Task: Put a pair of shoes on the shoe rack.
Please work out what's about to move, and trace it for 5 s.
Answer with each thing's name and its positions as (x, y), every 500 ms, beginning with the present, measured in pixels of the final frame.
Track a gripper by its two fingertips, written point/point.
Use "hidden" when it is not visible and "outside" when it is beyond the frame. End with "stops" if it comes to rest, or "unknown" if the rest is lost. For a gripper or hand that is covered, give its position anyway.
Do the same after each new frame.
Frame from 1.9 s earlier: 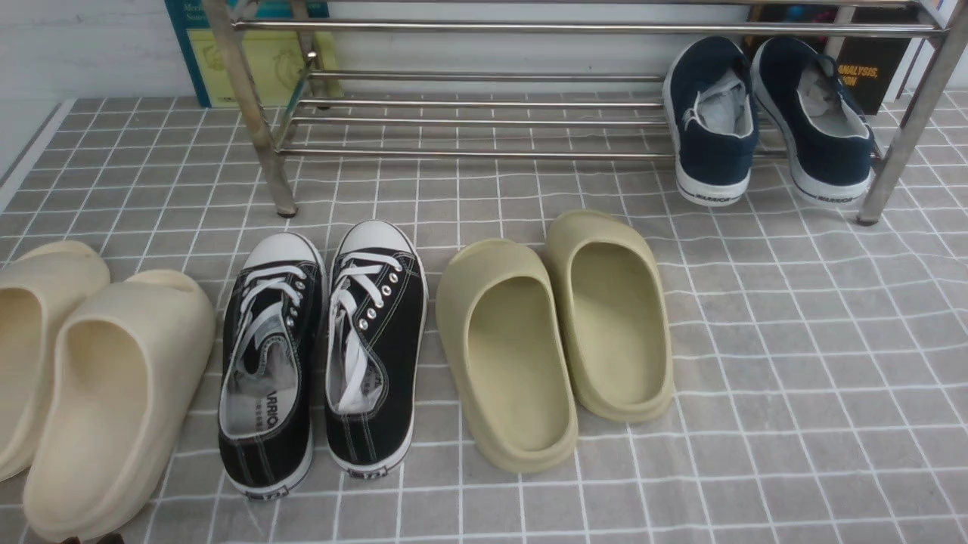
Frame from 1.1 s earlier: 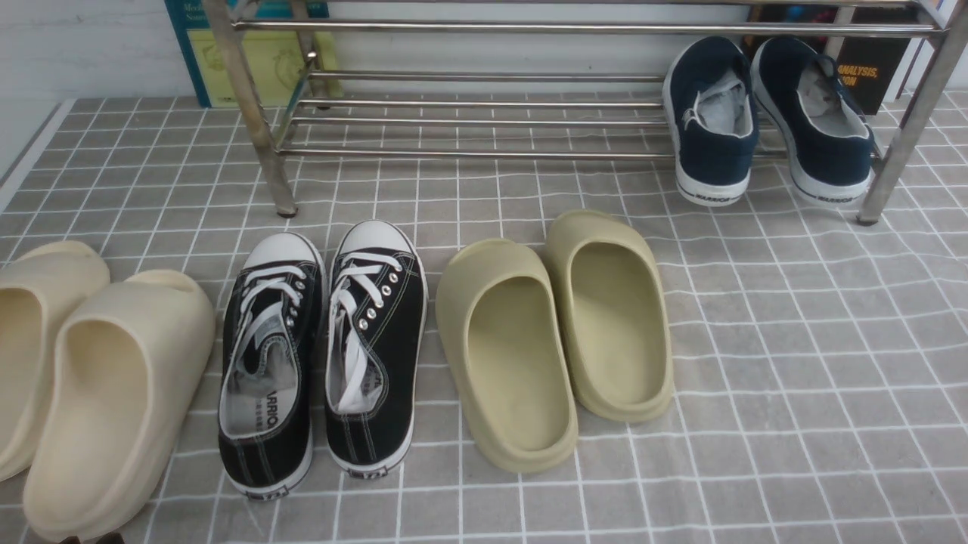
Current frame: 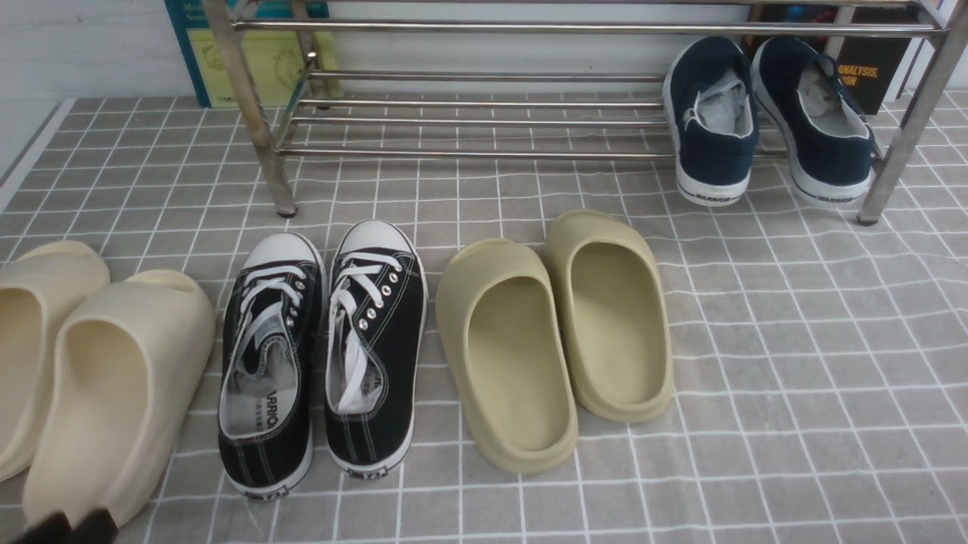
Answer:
black canvas sneaker: (272, 366) (272, 366) (272, 366) (272, 355) (272, 336) (272, 318) (313, 193) (340, 124) (346, 148) (345, 144) (354, 124)
black robot gripper: (59, 512)/(103, 508) outside outside outside outside (242, 310)/(254, 323) (270, 197)/(284, 209) (296, 124)/(313, 131) (308, 138)/(333, 146) (312, 140)/(348, 150) (324, 114)/(348, 122)

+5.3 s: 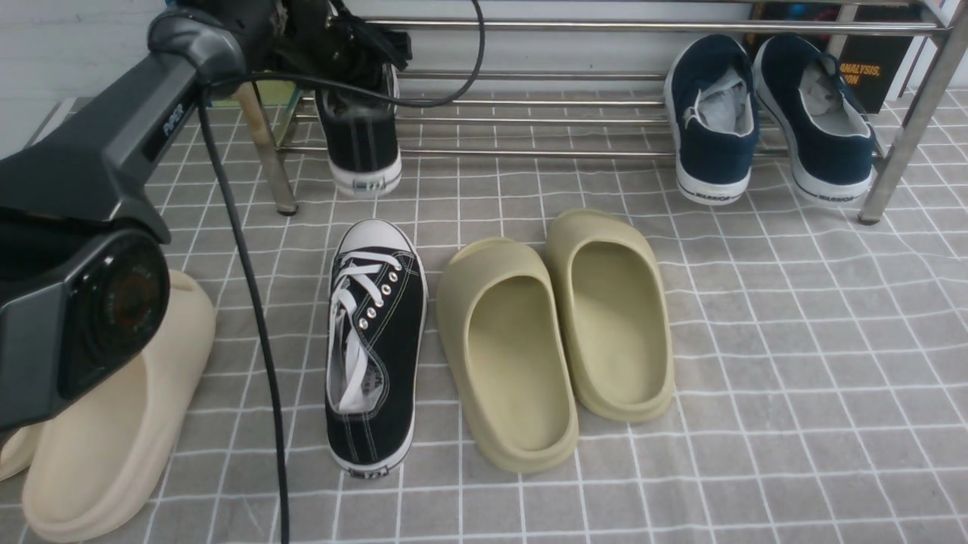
black canvas sneaker: (374, 349) (374, 349) (374, 349) (374, 349) (374, 349) (374, 349) (374, 349) (371, 347) (361, 317) (404, 213) (453, 138)
black robot gripper: (331, 98)/(348, 106) (312, 118)/(351, 119) (319, 130)/(345, 130) (326, 113)/(346, 115) (330, 91)/(349, 95) (314, 103)/(357, 91) (324, 225)/(363, 216) (333, 343)/(366, 340) (334, 311)/(354, 310) (371, 198)/(390, 199) (426, 135)/(443, 136)

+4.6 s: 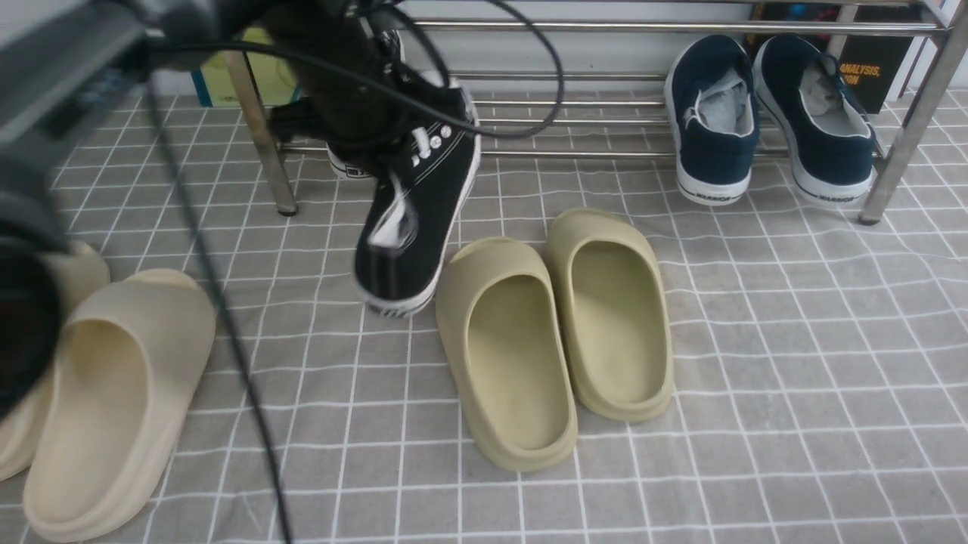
black canvas sneaker: (420, 193) (461, 124) (458, 101) stops
black robot gripper: (389, 178)/(407, 180) (436, 124)/(452, 125) (433, 103)/(452, 104) (417, 63)/(452, 60) outside outside outside outside outside (28, 542)/(71, 533) (65, 542)/(110, 536)

